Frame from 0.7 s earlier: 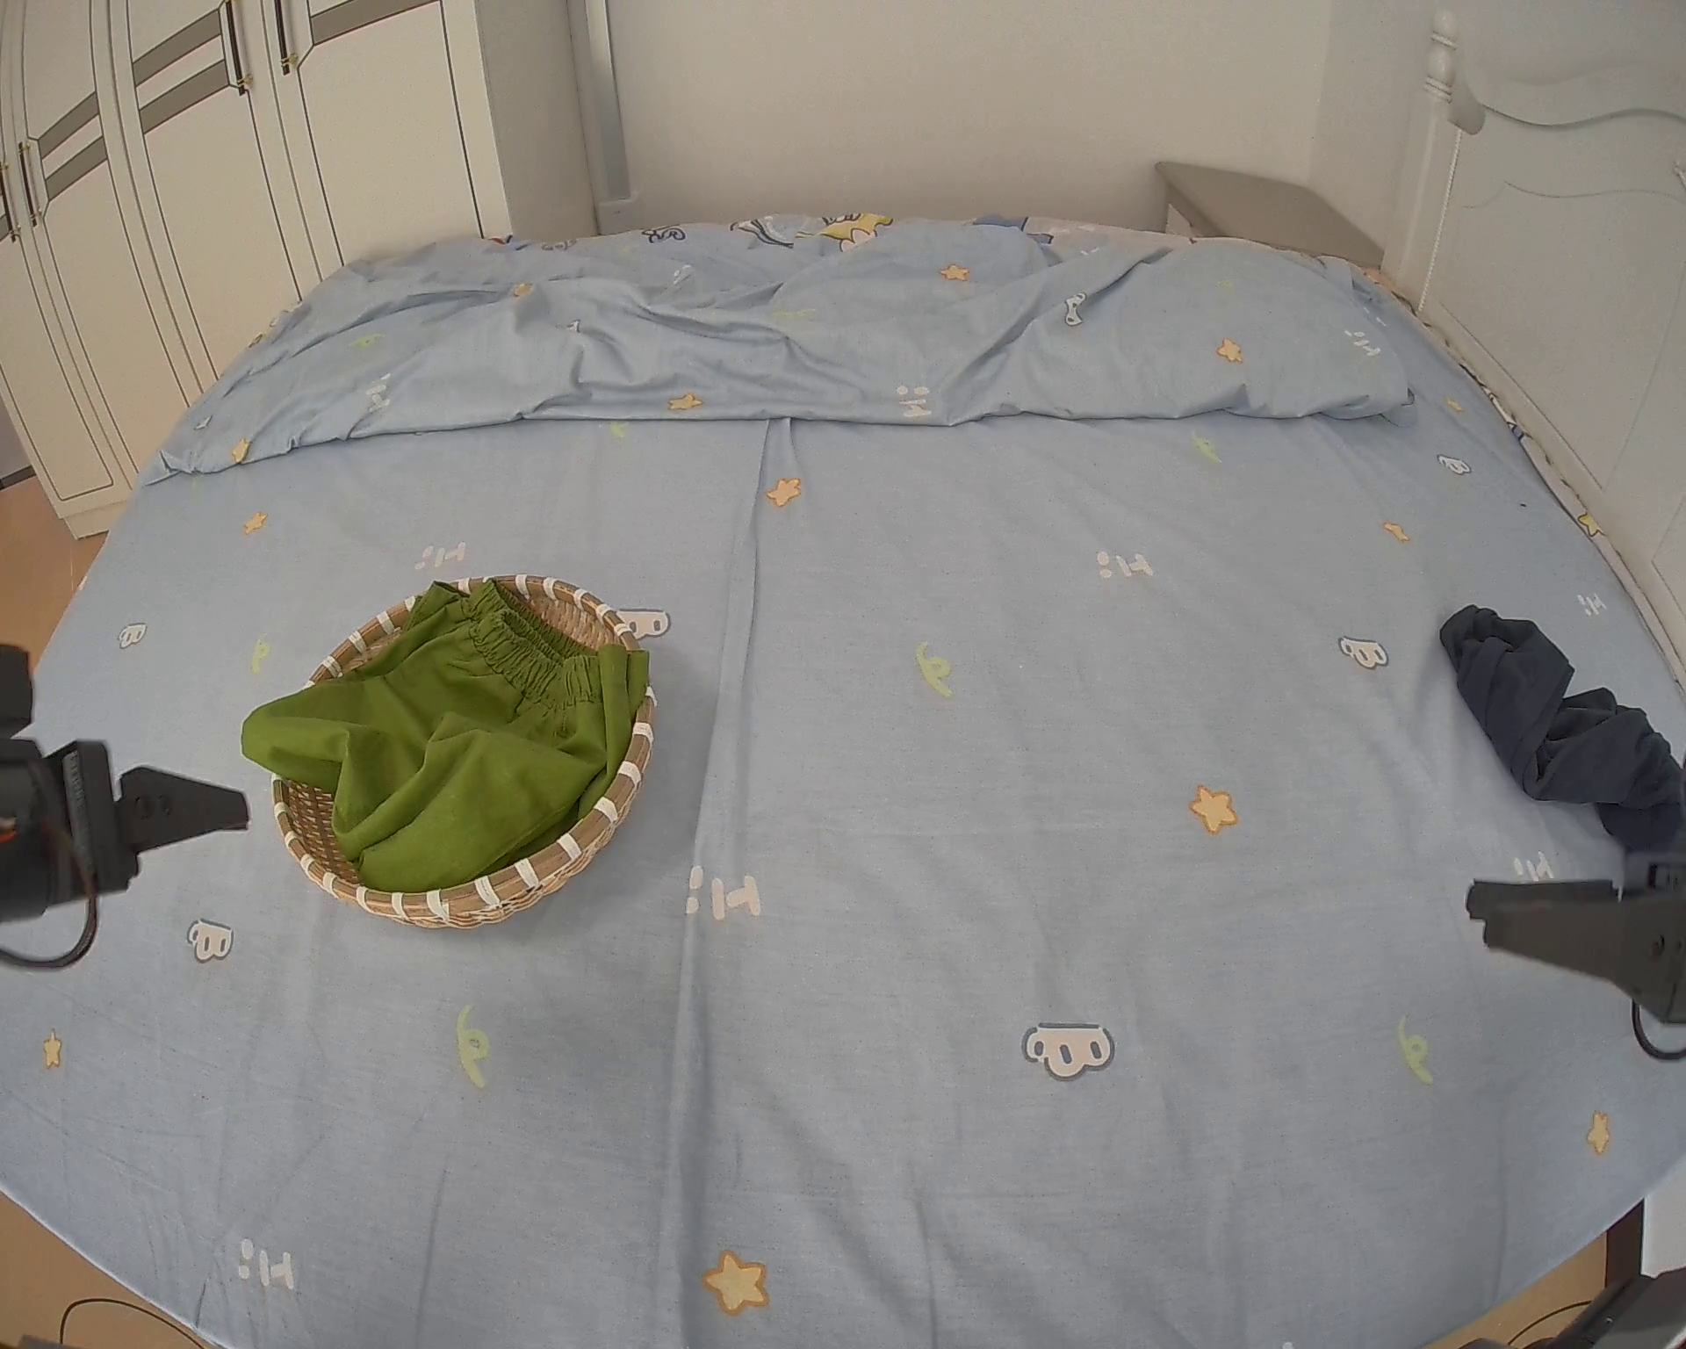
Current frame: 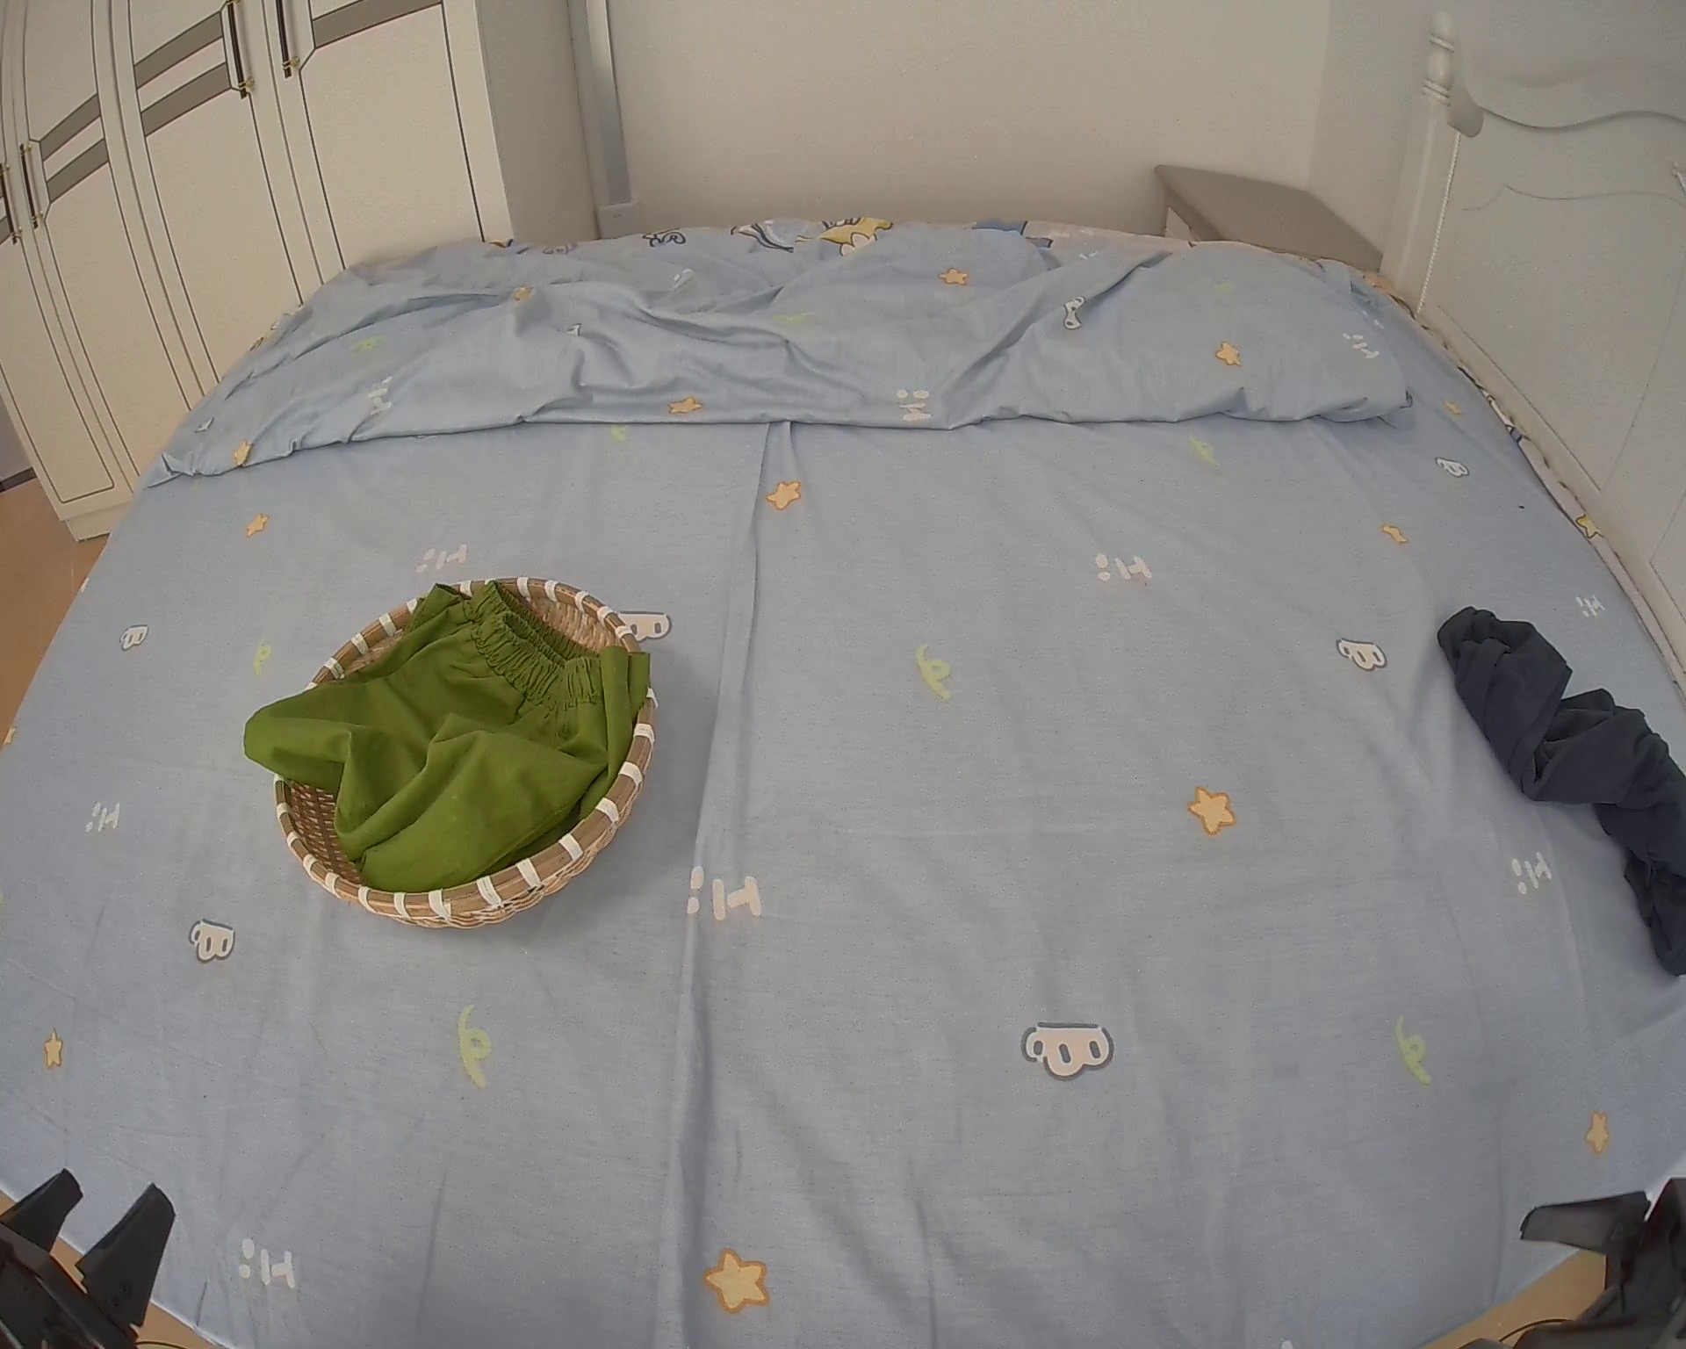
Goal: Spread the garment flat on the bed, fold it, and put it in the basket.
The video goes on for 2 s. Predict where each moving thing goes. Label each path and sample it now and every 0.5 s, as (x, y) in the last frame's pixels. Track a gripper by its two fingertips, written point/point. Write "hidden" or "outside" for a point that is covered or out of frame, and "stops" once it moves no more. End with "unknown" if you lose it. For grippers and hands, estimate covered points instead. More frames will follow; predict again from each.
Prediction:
robot's left gripper: (66, 1159)/(151, 1179) (81, 1168)/(173, 1213) (55, 1114)/(166, 1174) (69, 1128)/(185, 1188) (70, 1129)/(185, 1189)
robot's right gripper: (1510, 1333)/(1518, 1218) outside/(1515, 1269) (1581, 1171)/(1649, 1112) (1598, 1119)/(1684, 1061) (1586, 1131)/(1675, 1067)

